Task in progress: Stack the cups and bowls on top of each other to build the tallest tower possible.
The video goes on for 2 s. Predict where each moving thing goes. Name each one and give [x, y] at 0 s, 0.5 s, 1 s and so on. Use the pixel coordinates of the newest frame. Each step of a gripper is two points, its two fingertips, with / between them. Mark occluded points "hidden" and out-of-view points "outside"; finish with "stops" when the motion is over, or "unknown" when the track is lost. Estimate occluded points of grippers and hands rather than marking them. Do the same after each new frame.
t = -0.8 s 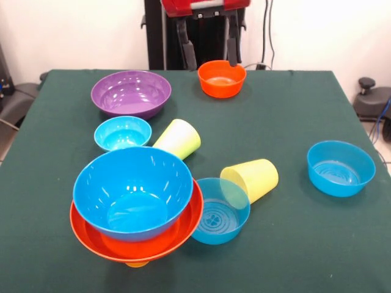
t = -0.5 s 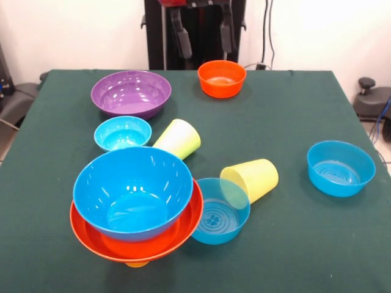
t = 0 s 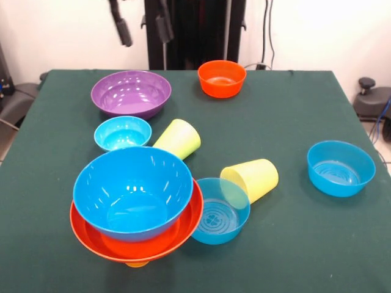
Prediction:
gripper: [185, 40]/[156, 44] [138, 53]/[111, 55] [126, 63]/[99, 64] [131, 70]/[106, 71] [148, 85]/[124, 87]

